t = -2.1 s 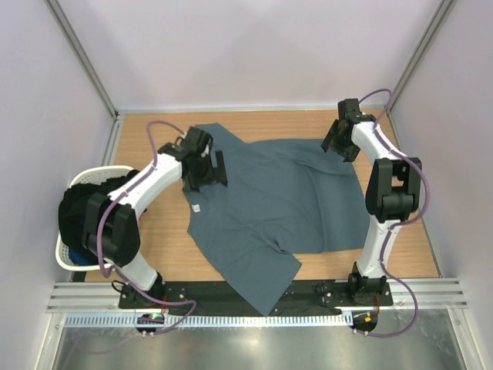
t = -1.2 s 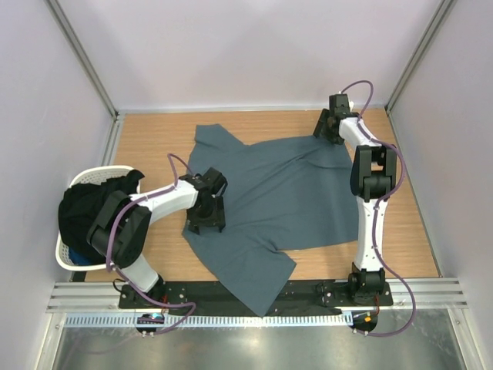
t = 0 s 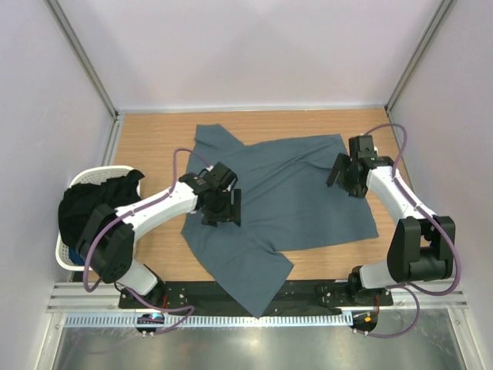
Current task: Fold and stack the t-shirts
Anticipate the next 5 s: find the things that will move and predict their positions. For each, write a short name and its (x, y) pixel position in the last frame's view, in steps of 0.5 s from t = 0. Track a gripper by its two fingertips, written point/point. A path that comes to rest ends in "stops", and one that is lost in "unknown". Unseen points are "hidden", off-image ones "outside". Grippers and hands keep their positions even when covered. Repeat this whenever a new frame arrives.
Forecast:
blue-grey t-shirt: (267, 203) (265, 207) (260, 215) (257, 220) stops
robot's left gripper: (219, 225)/(240, 224) (232, 256)/(251, 260) (207, 277)/(226, 281) (216, 204)/(239, 205) (187, 142)/(205, 134) (185, 136)/(199, 131) (184, 136)/(195, 132) (190, 134)/(196, 131) (193, 132)/(193, 132) (186, 134)/(186, 134) (184, 133)/(184, 133)
robot's right gripper: (330, 185)/(349, 193) (331, 206)/(350, 216) (336, 210)/(355, 221) (334, 164)/(353, 175) (323, 135)/(338, 142) (317, 137)/(331, 143) (319, 138)/(333, 145) (321, 138)/(334, 144) (322, 138)/(336, 144) (321, 142)/(333, 148) (326, 148)/(327, 149)

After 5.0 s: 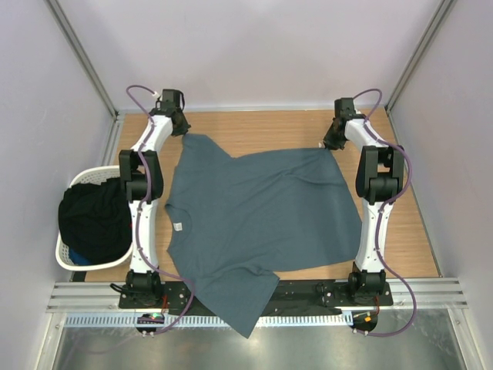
blue-grey t-shirt: (257, 220) (257, 219) (257, 217) (257, 217) (257, 217) (257, 217) (257, 217) (256, 214) (256, 211) stops
robot's left gripper: (184, 132)/(184, 132) (181, 134)/(181, 134) (178, 133)/(178, 133) (180, 129)/(180, 129) (180, 128)/(180, 128) (180, 128)/(180, 128) (181, 123)/(181, 123) (181, 117)/(181, 117) (181, 109)/(181, 109) (185, 109)/(185, 109) (181, 115)/(181, 115)
robot's right gripper: (327, 148)/(327, 148) (328, 138)/(328, 138) (325, 123)/(338, 127) (319, 128)/(329, 132) (318, 137)/(328, 140) (320, 136)/(328, 139) (322, 138)/(324, 138) (322, 132)/(322, 132) (323, 127)/(323, 127) (326, 128)/(326, 128) (328, 129)/(328, 129)

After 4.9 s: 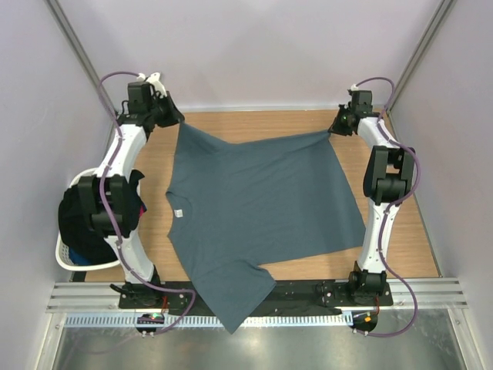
blue-grey t-shirt: (257, 207) (257, 208) (258, 211) (260, 217) (262, 223) (263, 226) stops
robot's left gripper: (183, 117)/(183, 117) (183, 127)/(184, 127) (181, 142)/(181, 142) (188, 172)/(188, 172) (198, 198)/(198, 198) (199, 210)/(199, 210) (192, 211)/(192, 211) (190, 206)/(190, 206) (190, 208)/(191, 208) (177, 182)/(202, 194) (195, 178)/(212, 178)
robot's right gripper: (329, 131)/(329, 131) (326, 126)/(326, 126) (331, 129)/(331, 129) (336, 141)/(336, 141) (339, 152)/(339, 152) (341, 157)/(341, 157) (341, 162)/(341, 162) (344, 165)/(344, 165) (346, 174)/(346, 174) (343, 154)/(360, 159) (332, 169)/(341, 173)

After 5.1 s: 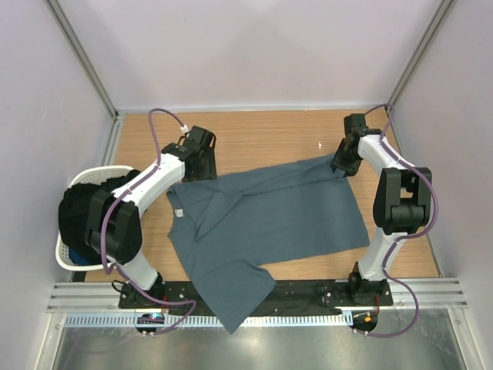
robot's left gripper: (194, 179)/(211, 177) (188, 184)/(203, 181) (191, 188)/(201, 185) (189, 191)/(199, 188) (188, 191)/(197, 187) (187, 191)/(197, 188) (189, 182)/(209, 178) (196, 195)/(213, 189) (207, 192)/(220, 190) (215, 194)/(222, 193) (221, 191)/(221, 191)
robot's right gripper: (335, 172)/(344, 176) (337, 176)/(344, 179) (337, 175)/(341, 177) (342, 173)/(342, 173) (346, 177)/(346, 177) (347, 186)/(347, 186) (314, 147)/(325, 150) (254, 160)/(265, 159) (250, 168)/(256, 168) (253, 172)/(257, 172) (256, 173)/(260, 173)

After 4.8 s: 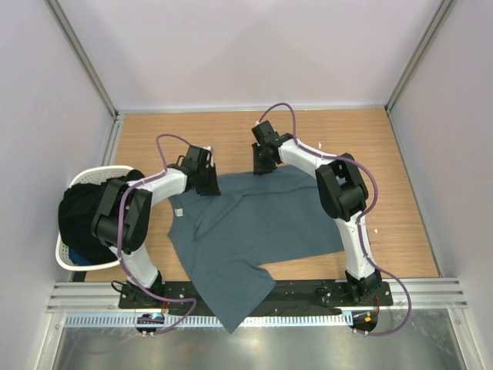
robot's left gripper: (220, 193)/(220, 193) (231, 199)/(231, 199) (248, 222)/(248, 222) (228, 216)/(248, 218) (183, 202)/(201, 190) (181, 205)/(195, 193) (175, 194)/(188, 183) (173, 193)/(186, 182) (171, 191)/(183, 180) stops
robot's right gripper: (255, 173)/(259, 173) (256, 172)/(260, 172) (256, 172)/(260, 172) (255, 173)/(262, 173) (241, 180)/(252, 178) (247, 227)/(257, 225) (249, 227)/(256, 225) (255, 222)/(255, 222) (256, 215)/(258, 214) (247, 221)/(253, 220) (250, 223)/(252, 223)

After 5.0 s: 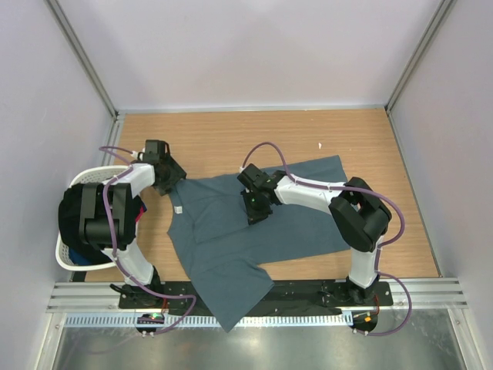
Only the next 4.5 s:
robot's left gripper: (171, 190)/(183, 178) (170, 188)/(183, 176) (170, 188)/(183, 176) (171, 188)/(183, 176) (170, 188)/(183, 177) (172, 188)/(183, 179) (169, 182)/(181, 172) (175, 189)/(183, 183) (181, 186)/(181, 186) (175, 190)/(175, 190)
robot's right gripper: (250, 223)/(252, 223) (252, 224)/(252, 224) (258, 220)/(258, 220) (261, 221)/(261, 221) (264, 224)/(264, 224) (263, 223)/(267, 222) (246, 168)/(253, 167) (237, 173)/(242, 173) (238, 172)/(243, 171) (242, 174)/(245, 174)

